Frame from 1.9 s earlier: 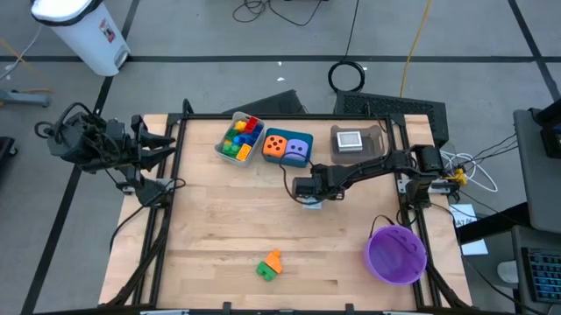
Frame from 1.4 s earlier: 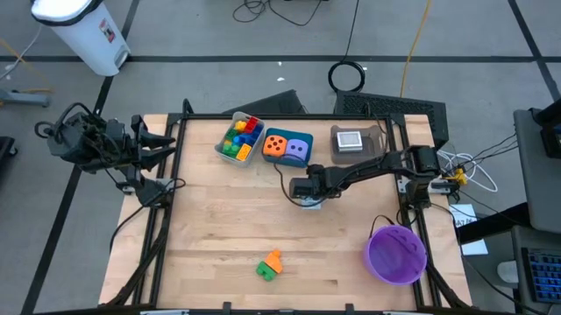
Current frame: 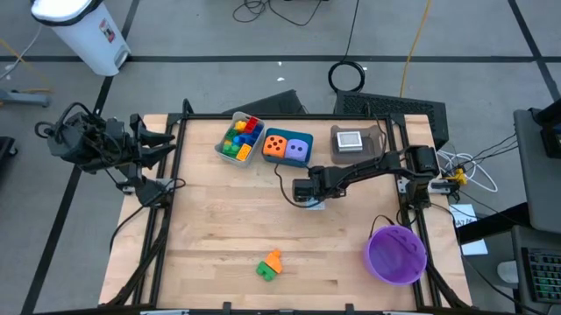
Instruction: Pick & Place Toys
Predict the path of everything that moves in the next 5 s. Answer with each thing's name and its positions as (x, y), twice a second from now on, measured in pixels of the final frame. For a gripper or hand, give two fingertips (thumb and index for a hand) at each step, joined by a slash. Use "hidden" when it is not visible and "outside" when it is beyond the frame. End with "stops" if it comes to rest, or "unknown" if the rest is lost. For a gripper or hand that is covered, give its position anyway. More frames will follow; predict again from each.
light blue card deck: (314, 201) (317, 201) (323, 193) (332, 175) (346, 149) (352, 140) stops
human hand: outside outside outside outside outside outside outside (385, 313)/(387, 305) (384, 313)/(387, 297) (380, 312)/(383, 293) (381, 312)/(384, 292)
robot's left gripper: (178, 139)/(179, 147) (179, 140)/(179, 149) (180, 141)/(180, 149) (179, 141)/(180, 149) (182, 139)/(183, 147) (203, 133)/(206, 141) (232, 135)/(235, 142) (250, 140)/(252, 146) stops
robot's right gripper: (309, 194)/(329, 192) (314, 195)/(332, 193) (319, 193)/(335, 191) (321, 167)/(338, 168) (341, 137)/(357, 139) (346, 133)/(360, 126) (348, 140)/(350, 123) (344, 141)/(344, 125) stops

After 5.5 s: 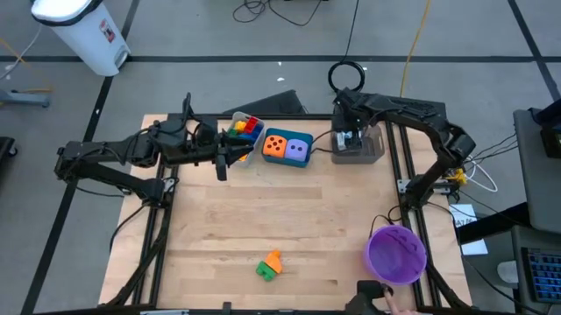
robot's left gripper: (252, 141)/(254, 147) (254, 146)/(255, 153) (266, 201)/(266, 209) (251, 258)/(249, 266) (256, 273)/(254, 281) (266, 255)/(264, 269) (266, 255)/(263, 272) (267, 261)/(263, 278) (263, 266)/(259, 282) (263, 266)/(260, 282) (265, 261)/(263, 276)
robot's right gripper: (346, 141)/(346, 124) (325, 143)/(329, 125) (301, 189)/(299, 168) (296, 213)/(301, 192) (298, 229)/(306, 209) stops

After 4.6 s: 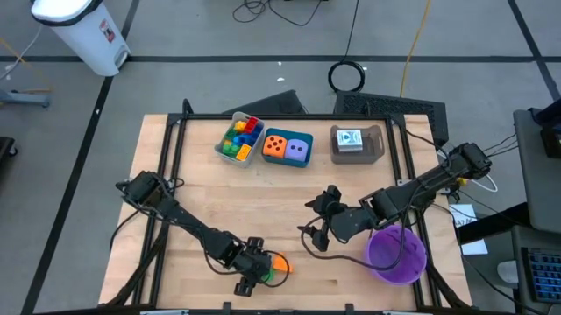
green toy block: (266, 274) (267, 273) (267, 272) (266, 265) (257, 223) (247, 154) (234, 131) stops
robot's left gripper: (263, 266)/(260, 282) (265, 262)/(264, 276) (266, 262)/(264, 275) (267, 261)/(265, 273) (254, 217)/(255, 229) (243, 156)/(250, 164) (224, 132)/(233, 136) (226, 133)/(235, 137) (224, 135)/(235, 138) (224, 135)/(237, 140) (231, 136)/(242, 141)
robot's right gripper: (298, 227)/(306, 206) (298, 227)/(306, 206) (298, 227)/(306, 206) (298, 227)/(306, 206) (297, 224)/(305, 204) (297, 223)/(305, 203) (296, 221)/(304, 201) stops

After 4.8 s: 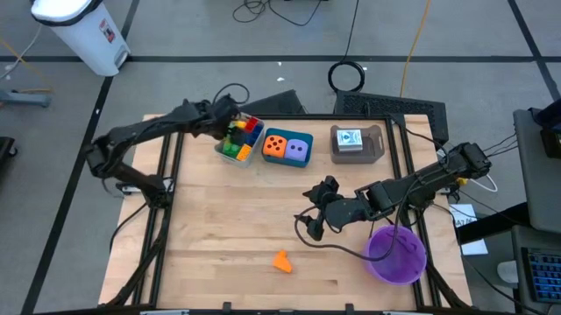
orange toy block: (282, 262) (282, 262) (282, 262) (282, 262) (283, 262) (282, 259) (282, 253) (282, 247) (282, 235) (283, 213) (283, 192)
robot's left gripper: (224, 132)/(237, 136) (243, 136)/(249, 143) (248, 166)/(245, 179) (262, 196)/(260, 211) (268, 199)/(266, 214) (268, 198)/(267, 211) (268, 198)/(267, 211) (268, 198)/(266, 212) (268, 197)/(267, 211) (269, 173)/(272, 181) (270, 161)/(277, 160)
robot's right gripper: (295, 215)/(303, 195) (290, 224)/(296, 204) (278, 259)/(283, 238) (277, 267)/(282, 245) (279, 271)/(283, 250) (278, 264)/(283, 243) (282, 259)/(289, 241) (283, 254)/(287, 242) (278, 244)/(281, 236) (273, 219)/(276, 210) (281, 190)/(285, 181)

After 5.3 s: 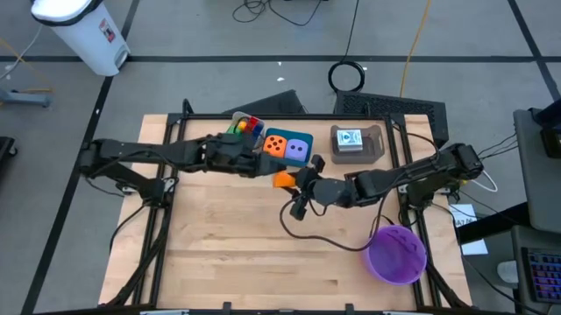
orange toy block: (284, 179) (285, 175) (285, 172) (283, 166) (263, 152) (243, 132) (244, 130) (248, 135) (251, 138) stops
robot's left gripper: (278, 169)/(286, 167) (284, 175)/(291, 173) (285, 174)/(289, 174) (287, 167)/(290, 167) (279, 155)/(283, 155) (241, 139)/(248, 140) (243, 131)/(249, 132) (248, 133)/(255, 134) (247, 131)/(256, 133) (251, 137)/(263, 140) (244, 122)/(254, 124)
robot's right gripper: (281, 185)/(285, 176) (282, 180)/(286, 172) (281, 178)/(286, 169) (283, 179)/(290, 164) (298, 178)/(305, 163) (299, 179)/(308, 165) (303, 195)/(310, 181) (305, 195)/(312, 181) (305, 194)/(312, 181) stops

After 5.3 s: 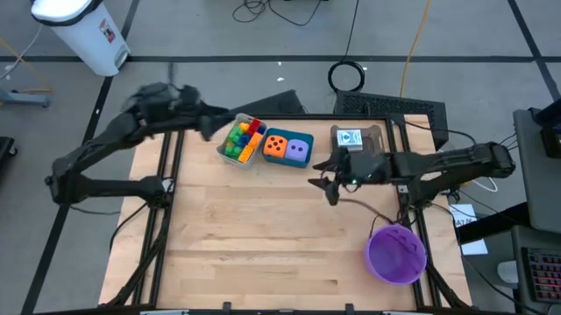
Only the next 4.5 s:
robot's left gripper: (231, 111)/(236, 118) (195, 123)/(192, 137) (195, 135)/(191, 146) (200, 149)/(200, 149) (210, 157)/(210, 158) (216, 167)/(216, 167) (220, 177)/(220, 177) (223, 187)/(223, 187) stops
robot's right gripper: (308, 181)/(313, 168) (328, 160)/(328, 153) (352, 161)/(352, 161) (349, 171)/(349, 171) (350, 178)/(350, 178) stops

